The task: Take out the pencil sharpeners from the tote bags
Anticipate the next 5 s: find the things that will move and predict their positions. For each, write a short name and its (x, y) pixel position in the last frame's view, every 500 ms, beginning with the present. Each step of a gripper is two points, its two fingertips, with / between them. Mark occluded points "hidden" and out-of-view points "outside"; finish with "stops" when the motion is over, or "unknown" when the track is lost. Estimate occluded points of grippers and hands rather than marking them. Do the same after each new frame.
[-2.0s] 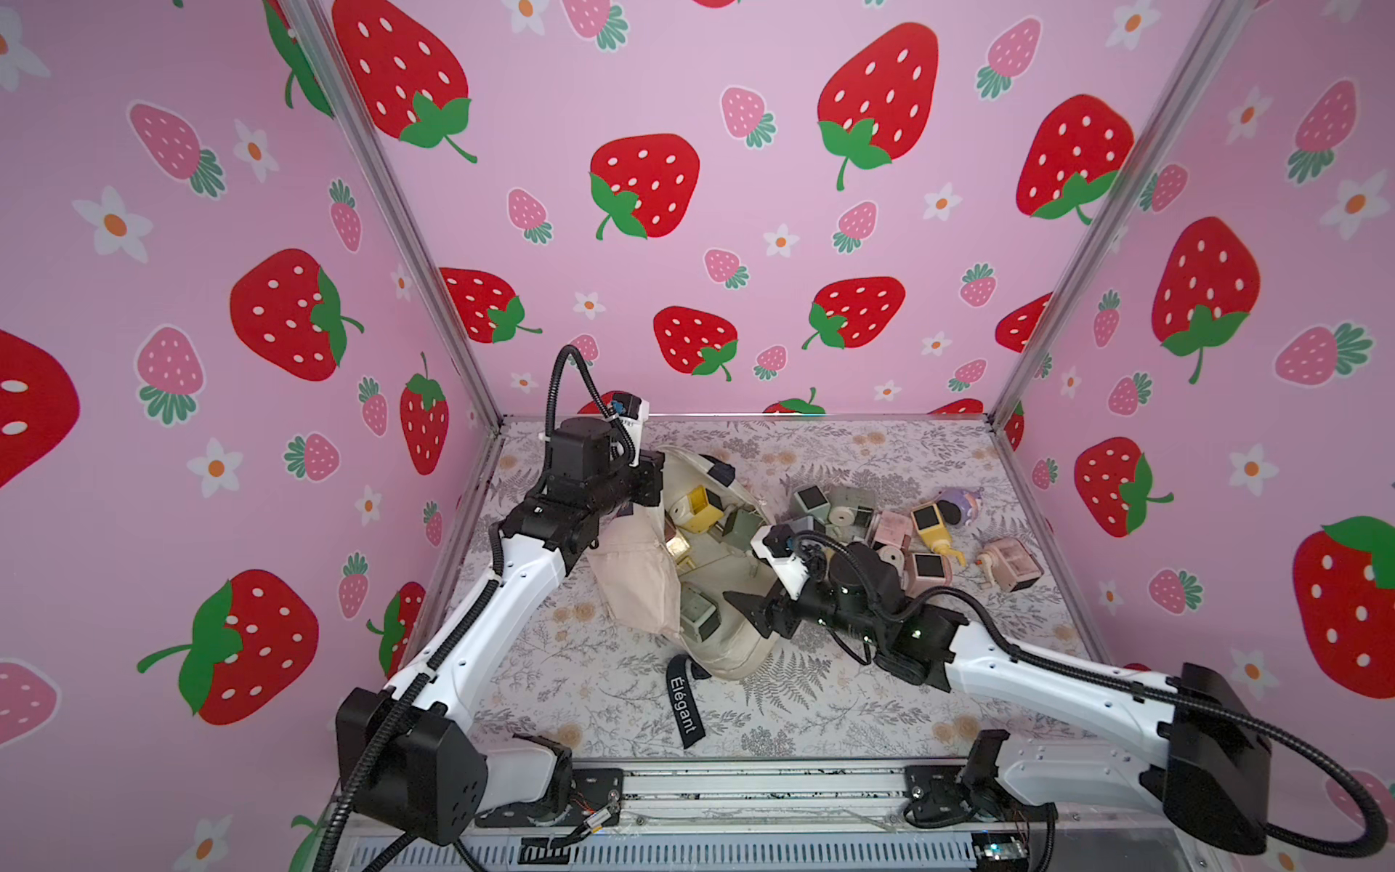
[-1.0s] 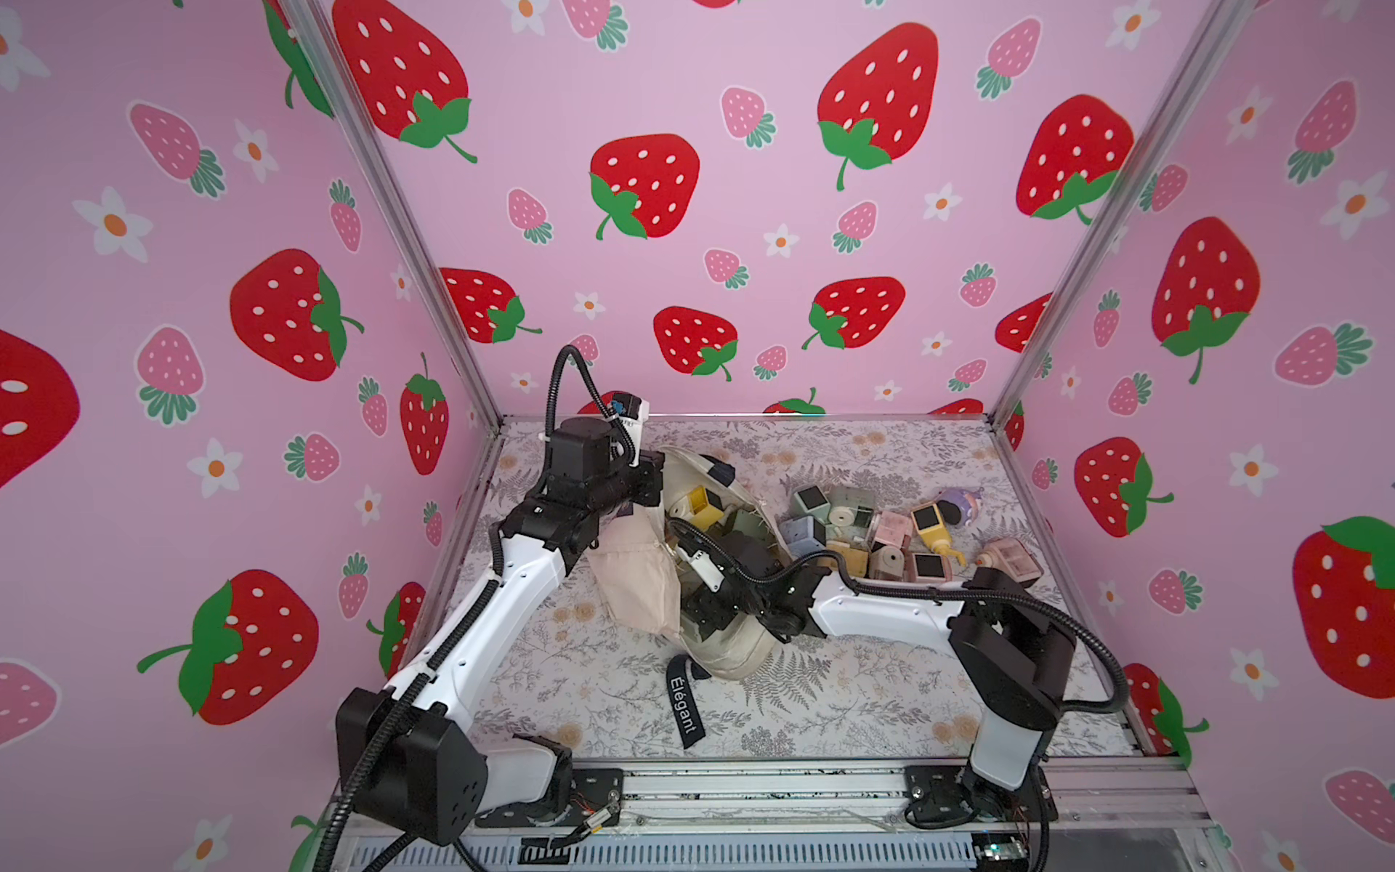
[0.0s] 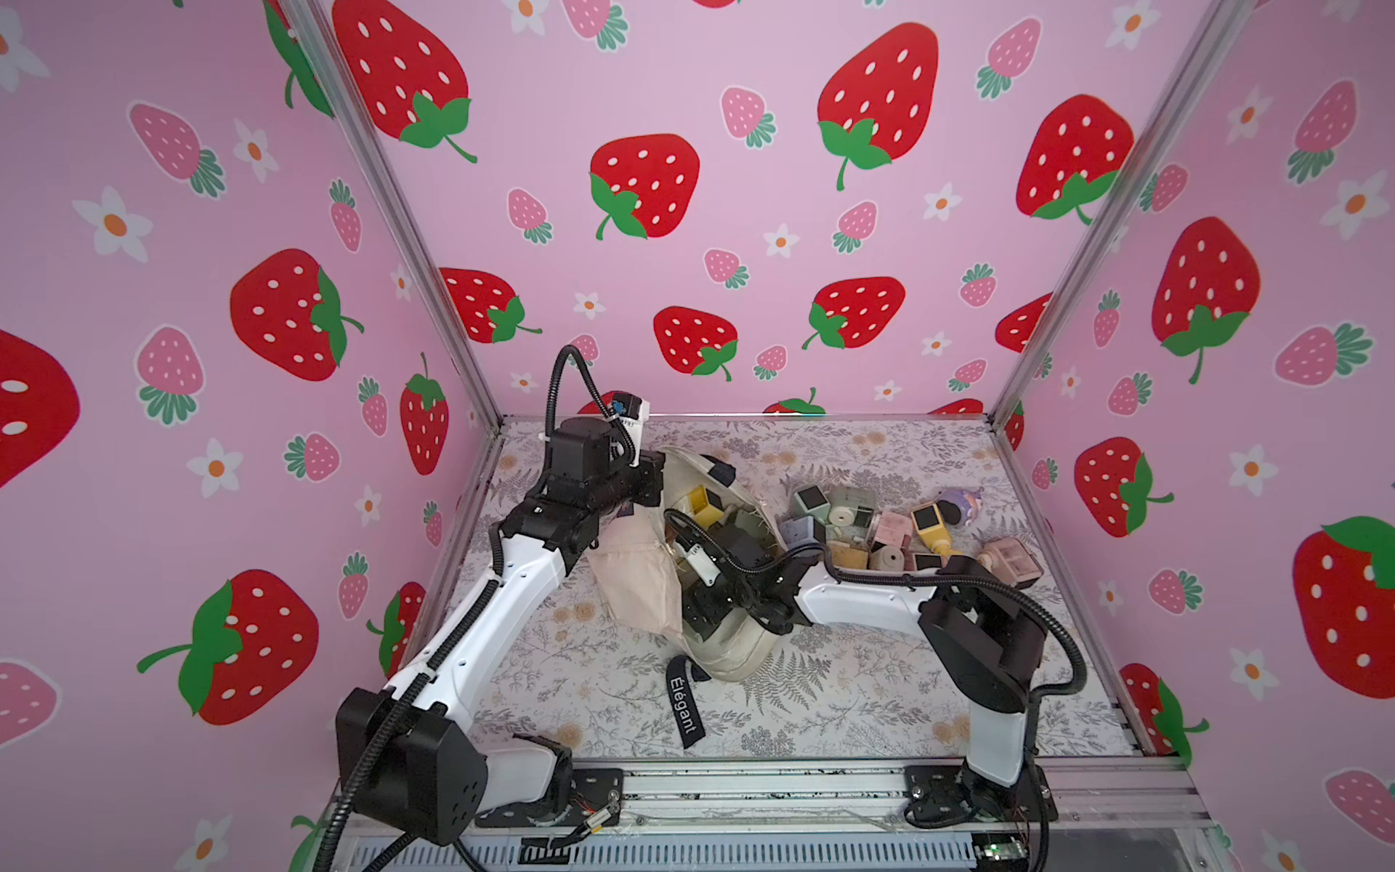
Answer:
green pencil sharpener: (700, 613) (702, 613) (702, 610) (702, 613) (702, 614) (704, 613) (706, 612) (711, 610) (730, 596) (750, 581) (869, 555)
robot's right gripper: (673, 607)/(707, 579) (689, 609)/(724, 581) (685, 607)/(714, 583) (690, 611)/(719, 586) (704, 599)/(731, 573) (698, 603)/(725, 575) (689, 614)/(716, 586) (695, 615)/(716, 592) (709, 606)/(731, 582) (739, 605)/(760, 580) (848, 564)/(883, 554)

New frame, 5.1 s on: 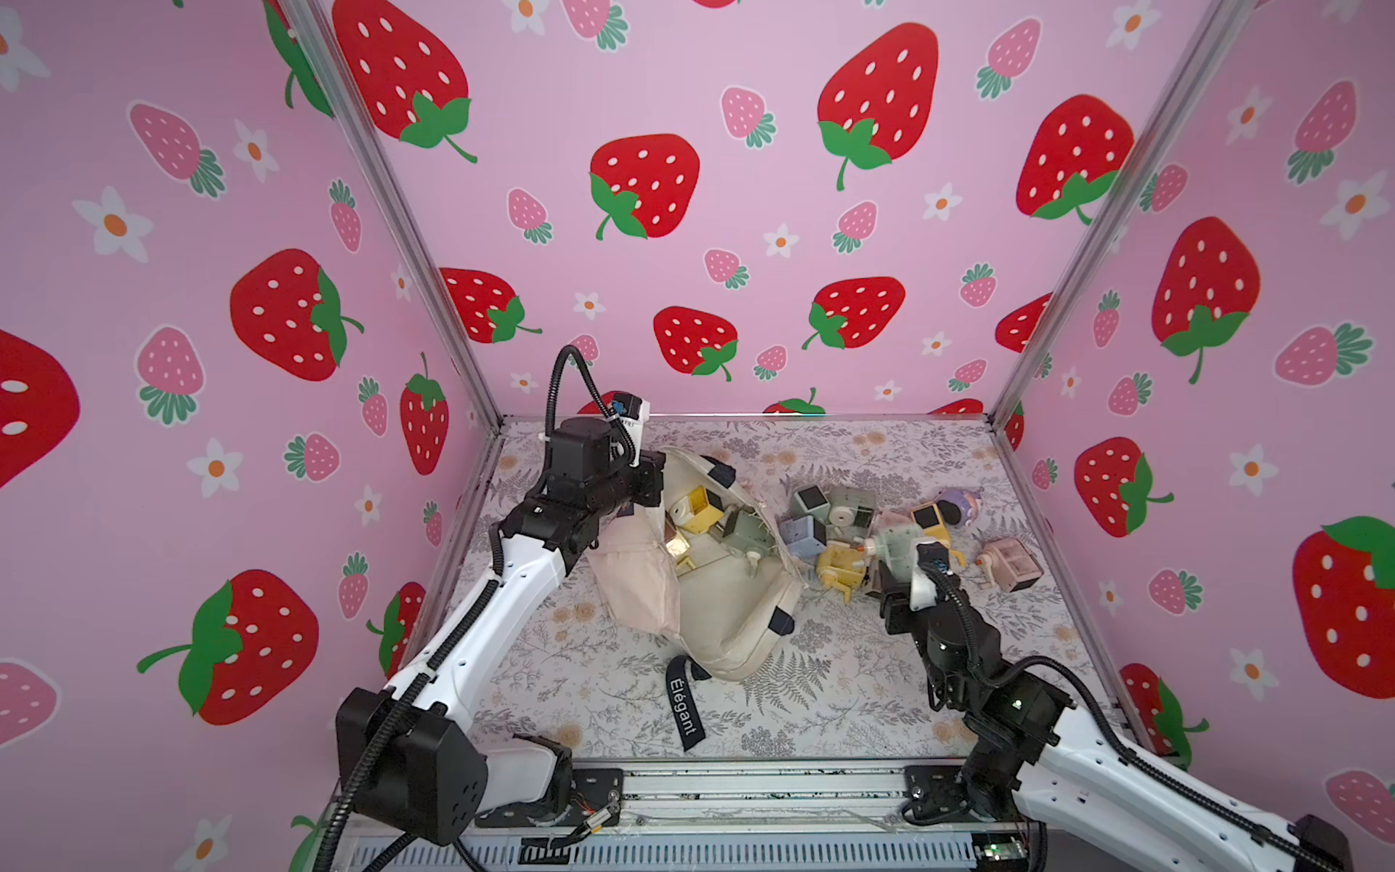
green pencil sharpener: (898, 549) (992, 569) (976, 584) (963, 595) hidden hidden (963, 595) (963, 595) (963, 595) hidden hidden
robot's right gripper: (881, 562)/(917, 559) (978, 572)/(1016, 588) (978, 588)/(1010, 608) (957, 586)/(987, 606) (946, 560)/(988, 587) (820, 560)/(857, 550) (738, 614)/(766, 574) (708, 622)/(736, 580) (691, 599)/(724, 563) (699, 566)/(737, 541) (688, 531)/(732, 518)

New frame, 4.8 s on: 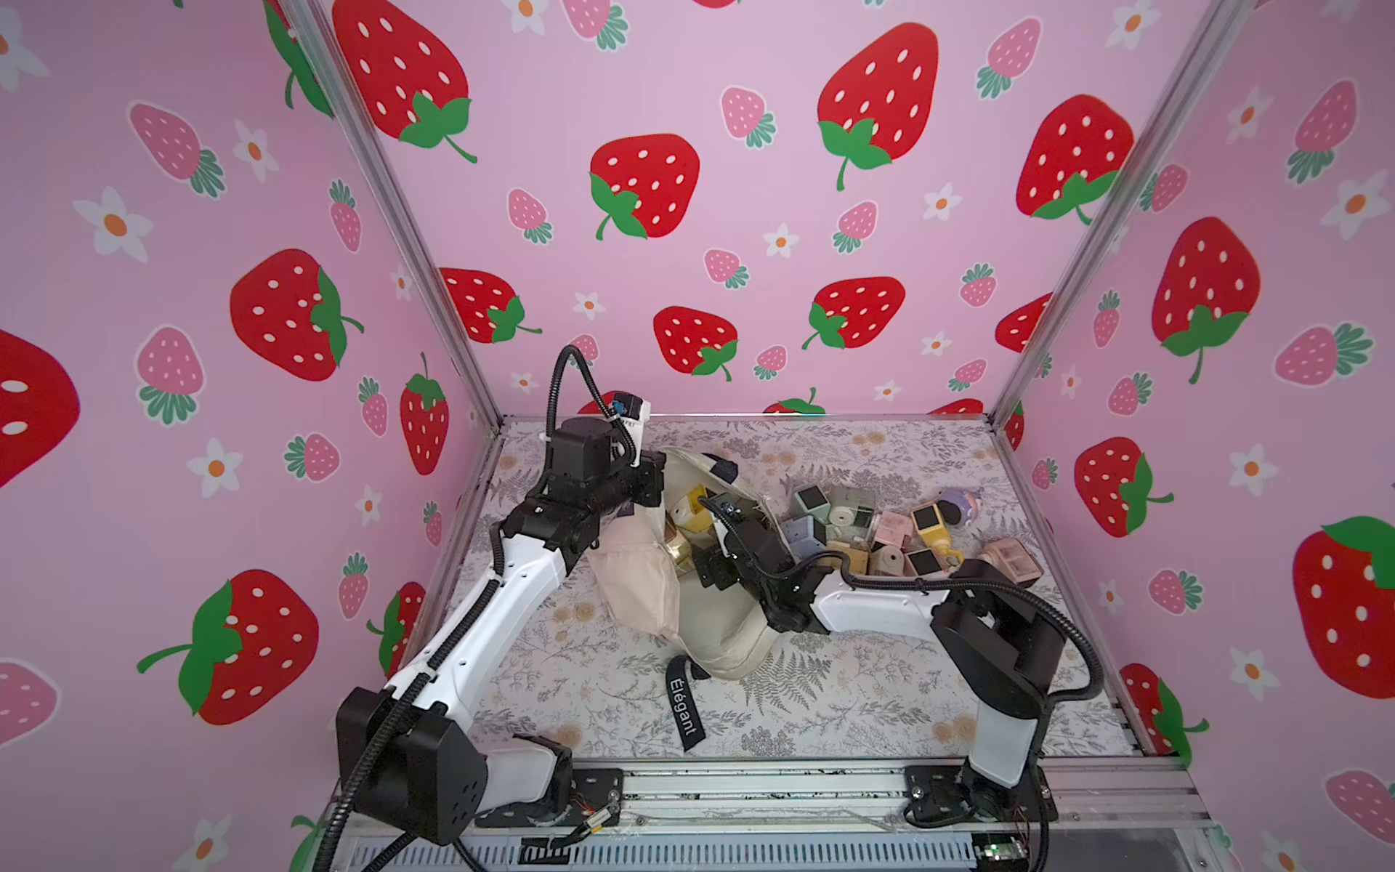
cream tote bag: (691, 567) (693, 554) (691, 525) (691, 520) (691, 522) (691, 528) (691, 534) (691, 538) stops
yellow pencil sharpener: (697, 510) (691, 497) (678, 469) (674, 467) (677, 470) (681, 480) (684, 490) (687, 499) (687, 499) (687, 499) (685, 511)
robot's right gripper: (696, 544)/(738, 526) (679, 510)/(723, 505) (660, 473)/(691, 475) (654, 476)/(685, 473) (656, 477)/(679, 474) (684, 503)/(706, 495) (683, 517)/(707, 504) (693, 540)/(728, 514) (749, 526)/(792, 500) (771, 498)/(812, 479) (728, 519)/(728, 519)

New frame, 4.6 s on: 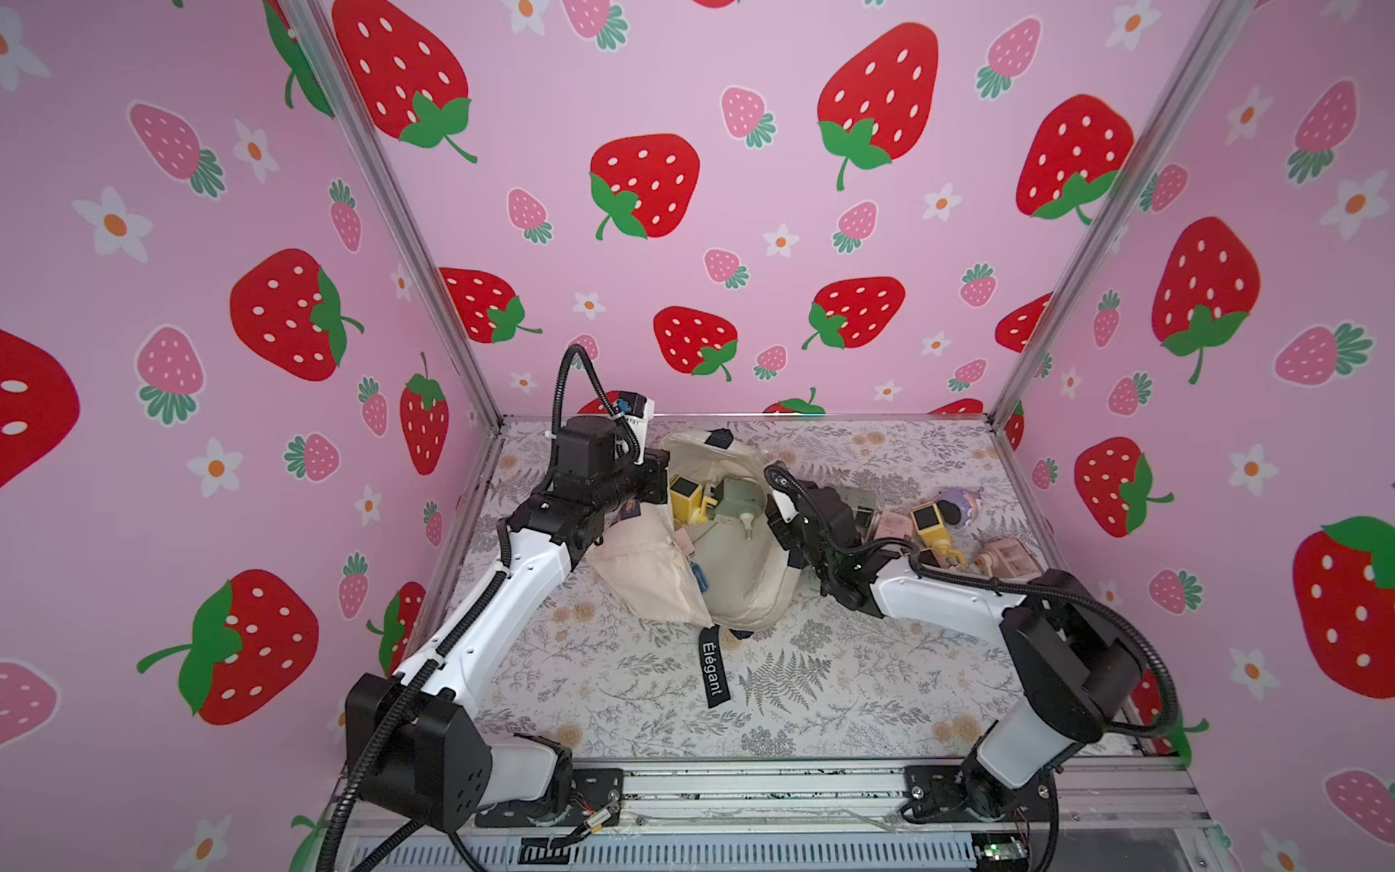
cream tote bag: (691, 538) (682, 548) (674, 557) stops
green pencil sharpener: (739, 499) (724, 527) (710, 554) (695, 582) hidden hidden hidden hidden hidden hidden (694, 571)
yellow pencil sharpener: (687, 499) (684, 514) (682, 528) (680, 543) (680, 543) (681, 542) stops
blue pencil sharpener: (695, 576) (679, 584) (662, 592) (645, 599) (645, 599) (646, 599) (653, 597) stops
robot's right gripper: (769, 496)/(791, 484) (707, 542)/(707, 542) (687, 578)/(687, 578) (710, 578)/(735, 551) (655, 596)/(680, 560) (665, 586)/(688, 556) (682, 575)/(709, 549) (685, 582)/(720, 551) (688, 586)/(722, 557) stops

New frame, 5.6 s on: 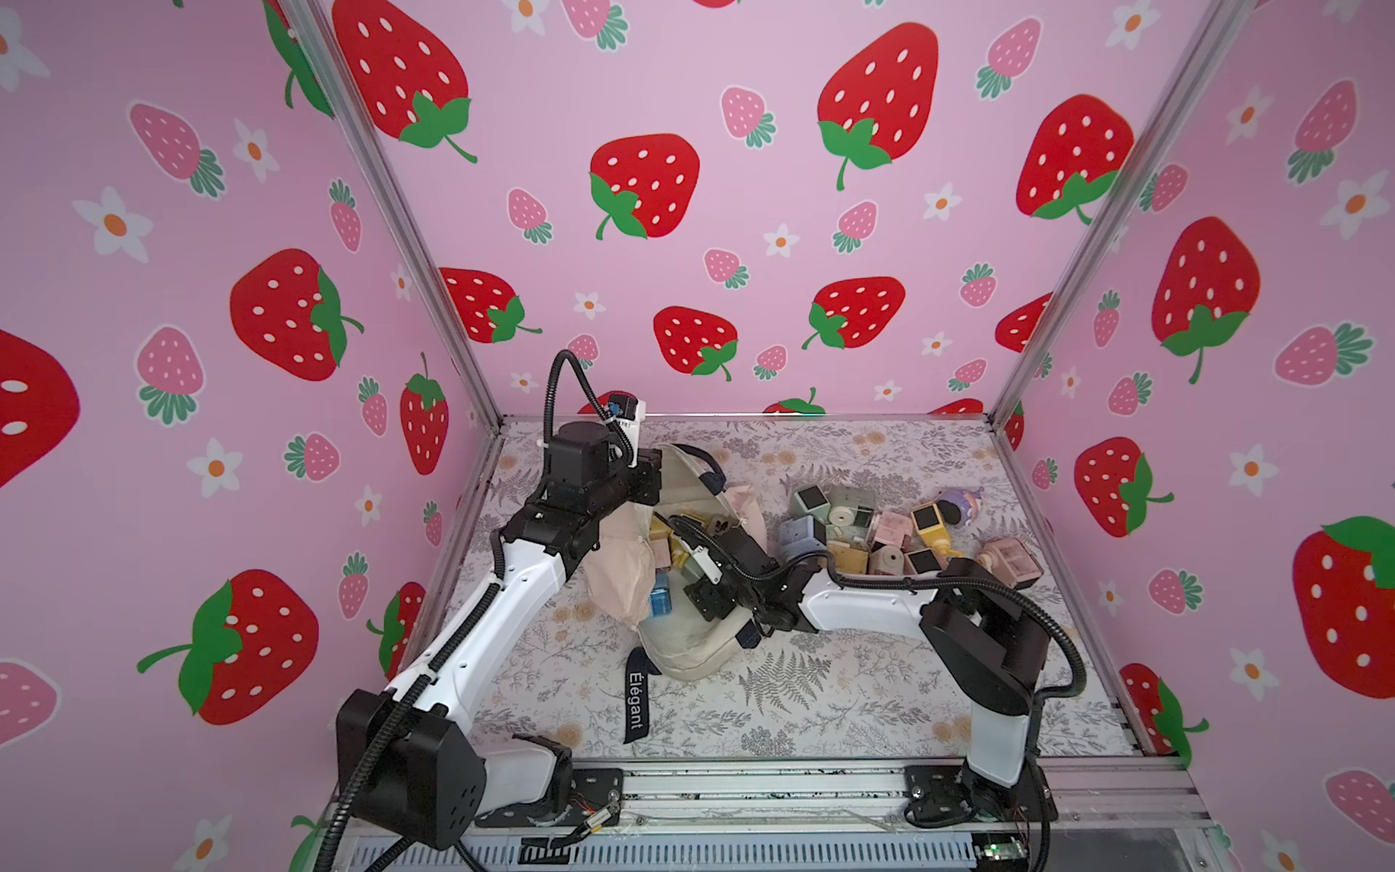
green pencil sharpener: (695, 571) (688, 570) (699, 570) (721, 575) (738, 584) (761, 575) (800, 567) (839, 567) (878, 567) stops
robot's right gripper: (688, 587)/(718, 560) (674, 586)/(703, 557) (671, 604)/(693, 570) (699, 599)/(723, 563) (724, 604)/(752, 571) (736, 596)/(767, 565) (796, 572)/(836, 548) (881, 562)/(933, 559) (939, 567)/(992, 579) (884, 571)/(931, 573) (859, 568)/(900, 566)

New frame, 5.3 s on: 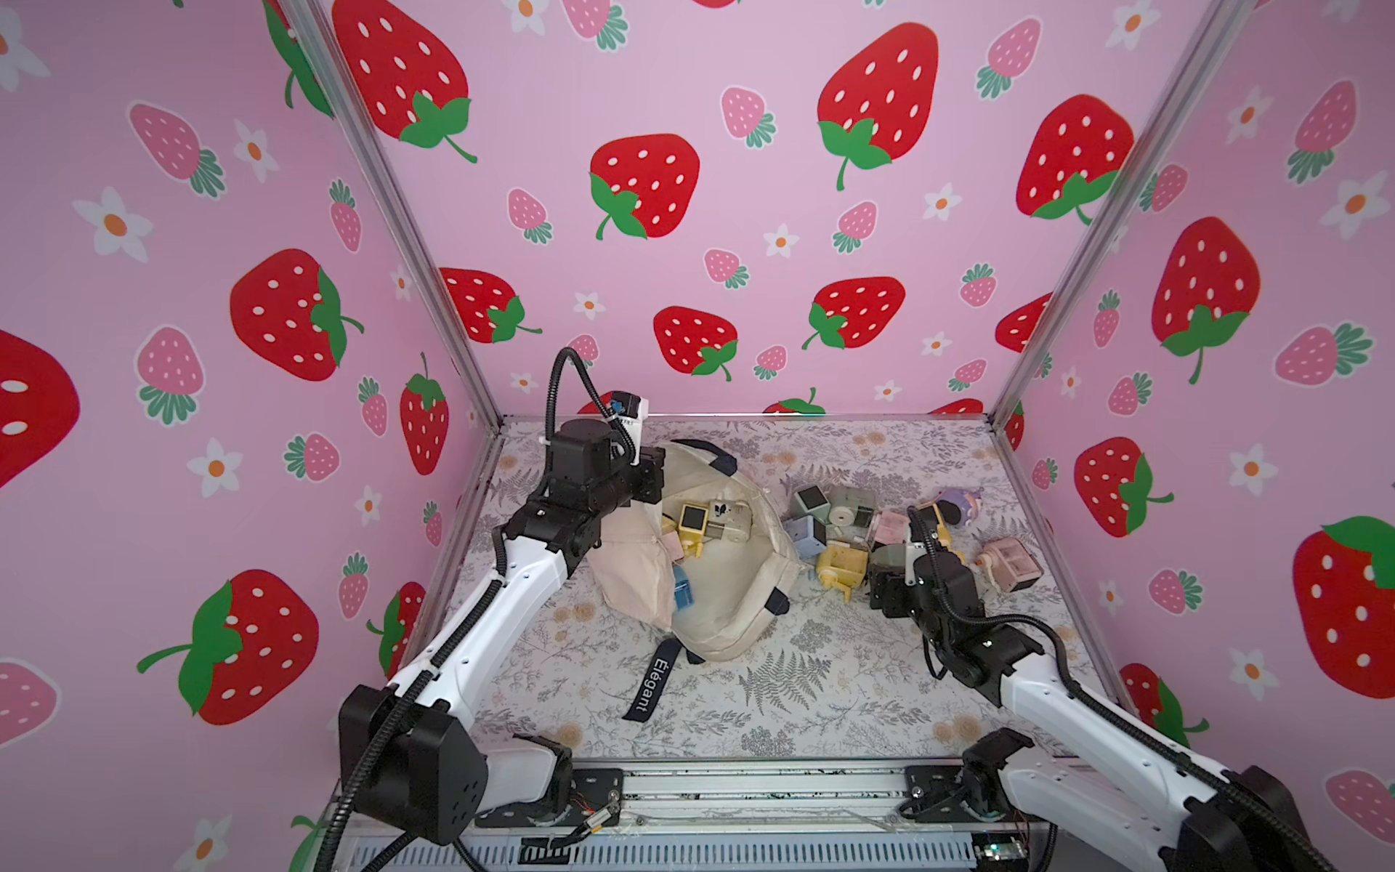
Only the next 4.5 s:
green pencil sharpener: (887, 567) (966, 565) hidden hidden hidden (994, 630) (994, 630) hidden (998, 617) hidden
robot's right gripper: (872, 566)/(915, 567) (942, 565)/(991, 581) (1024, 602)/(1069, 638) (1022, 617)/(1062, 655) (1002, 610)/(1042, 645) (991, 601)/(1037, 640) (946, 554)/(989, 576) (760, 571)/(798, 546) (695, 576)/(728, 541) (679, 571)/(712, 540)

